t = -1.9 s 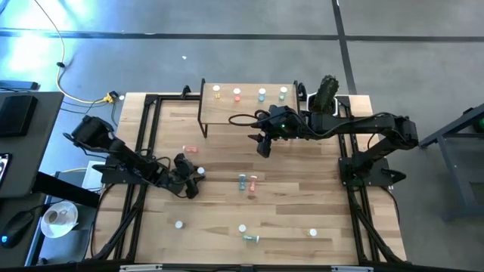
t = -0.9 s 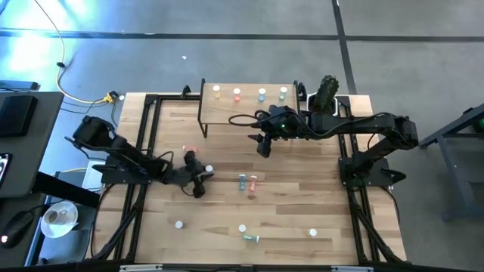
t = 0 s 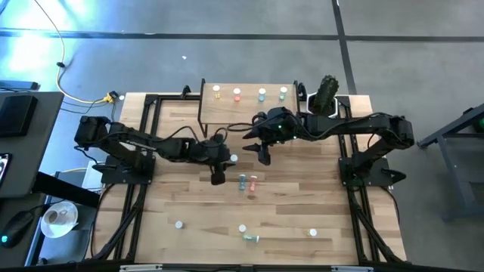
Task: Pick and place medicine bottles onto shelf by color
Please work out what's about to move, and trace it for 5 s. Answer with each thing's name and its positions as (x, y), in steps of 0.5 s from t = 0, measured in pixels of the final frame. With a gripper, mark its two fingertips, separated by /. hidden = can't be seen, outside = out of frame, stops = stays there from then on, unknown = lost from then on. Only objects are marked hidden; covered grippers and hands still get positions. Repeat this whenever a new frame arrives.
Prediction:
green bottle with white cap: (234, 160) (234, 159) (239, 156) (244, 148) (249, 141) (257, 131) (271, 114) (279, 108) (282, 109) (284, 108) (285, 107)
robot's right gripper: (243, 148)/(243, 139) (235, 156)/(234, 147) (234, 161)/(233, 152) (234, 159)/(233, 154) (236, 155)/(236, 150) (251, 128)/(252, 122) (266, 112)/(268, 107) (275, 106)/(278, 102) (282, 107)/(286, 103) stops

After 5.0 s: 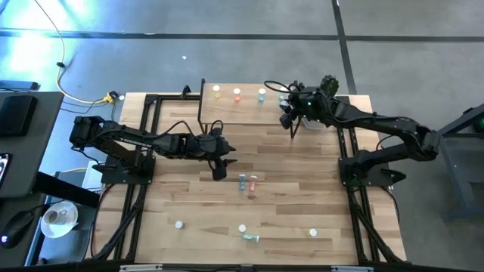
robot's left gripper: (236, 151)/(237, 160) (235, 151)/(236, 160) (235, 151)/(236, 160) (235, 151)/(236, 160) (234, 151)/(235, 160) (225, 150)/(226, 159) (208, 163)/(209, 172) (191, 184)/(191, 193) (177, 197)/(177, 207) (165, 211)/(164, 221) (168, 217)/(167, 228)
robot's right gripper: (280, 105)/(284, 102) (278, 107)/(281, 103) (278, 107)/(282, 103) (279, 107)/(284, 102) (283, 108)/(288, 102) (278, 135)/(282, 128) (274, 155)/(277, 148) (268, 157)/(272, 150) (267, 154)/(271, 147) (264, 153)/(268, 146) (261, 151)/(265, 144)

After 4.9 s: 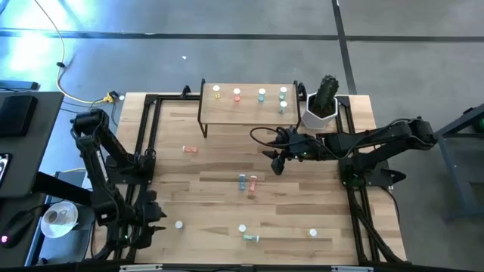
dark blue bottle with white cap: (180, 225) (180, 225) (180, 225) (180, 225) (180, 226) (182, 224) (186, 219) (190, 214) (199, 201) (212, 181) (219, 162)
robot's left gripper: (167, 218)/(166, 228) (173, 218)/(171, 228) (180, 223)/(179, 233) (184, 224)/(183, 234) (183, 225)/(183, 233) (182, 225)/(182, 230) (185, 224)/(185, 229) (189, 220)/(189, 225) (200, 200)/(200, 205) (215, 181)/(215, 186) (223, 158)/(223, 163)
robot's right gripper: (262, 151)/(266, 145) (261, 151)/(265, 144) (261, 152)/(264, 145) (261, 153)/(264, 145) (261, 153)/(264, 145) (261, 153)/(264, 145) (261, 153)/(264, 145) (259, 161)/(261, 153) (256, 171)/(257, 162) (242, 168)/(242, 157) (235, 156)/(236, 146)

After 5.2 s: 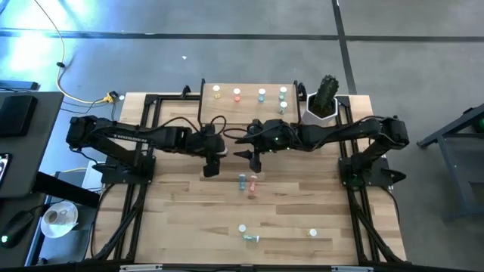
dark blue bottle with white cap: (222, 153) (222, 155) (221, 155) (222, 154) (226, 152) (227, 152) (229, 151) (236, 143) (252, 119) (259, 105) (258, 109)
robot's right gripper: (234, 153)/(235, 143) (232, 152)/(232, 142) (229, 150)/(230, 139) (224, 156)/(225, 146) (225, 156)/(226, 146) (225, 154)/(226, 148) (226, 154)/(226, 149) (230, 148)/(231, 142) (247, 119)/(248, 113) (252, 103)/(255, 97) (256, 115)/(259, 110)

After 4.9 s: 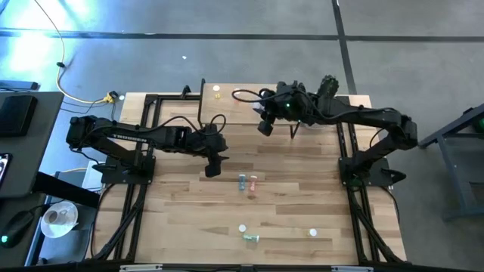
robot's left gripper: (227, 148)/(228, 157) (227, 149)/(228, 158) (227, 149)/(228, 158) (227, 149)/(228, 158) (227, 149)/(228, 158) (227, 149)/(228, 158) (227, 149)/(228, 158) (227, 149)/(228, 158) (225, 150)/(225, 159) (217, 152)/(218, 161) (200, 156)/(202, 165)
robot's right gripper: (254, 109)/(257, 104) (255, 112)/(257, 107) (255, 104)/(258, 100) (256, 107)/(259, 103) (257, 107)/(261, 103) (258, 106)/(261, 102) (258, 106)/(261, 103) (257, 107)/(262, 102) (257, 106)/(262, 100) (256, 119)/(260, 112) (253, 140)/(256, 132)

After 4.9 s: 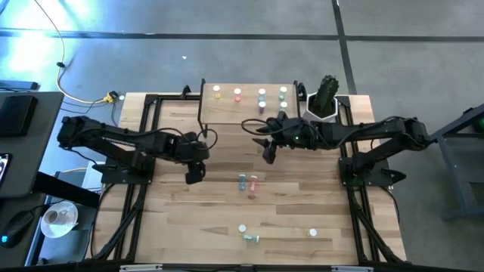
pink bottle with white cap: hidden hidden hidden hidden hidden hidden hidden hidden (231, 167) (238, 157) (247, 144)
robot's left gripper: (203, 156)/(204, 165) (192, 156)/(194, 164) (192, 150)/(194, 158) (192, 146)/(192, 154) (191, 147)/(190, 155) (192, 147)/(192, 154) (192, 152)/(192, 155) (204, 165)/(206, 168) (231, 167)/(233, 167) (248, 146)/(249, 145) (252, 140)/(252, 138)
robot's right gripper: (253, 138)/(256, 131) (253, 142)/(256, 134) (254, 142)/(257, 134) (254, 142)/(257, 134) (254, 142)/(257, 134) (254, 142)/(257, 134) (254, 142)/(257, 134) (253, 143)/(257, 135) (254, 158)/(253, 149) (254, 167)/(250, 160) (254, 153)/(250, 149)

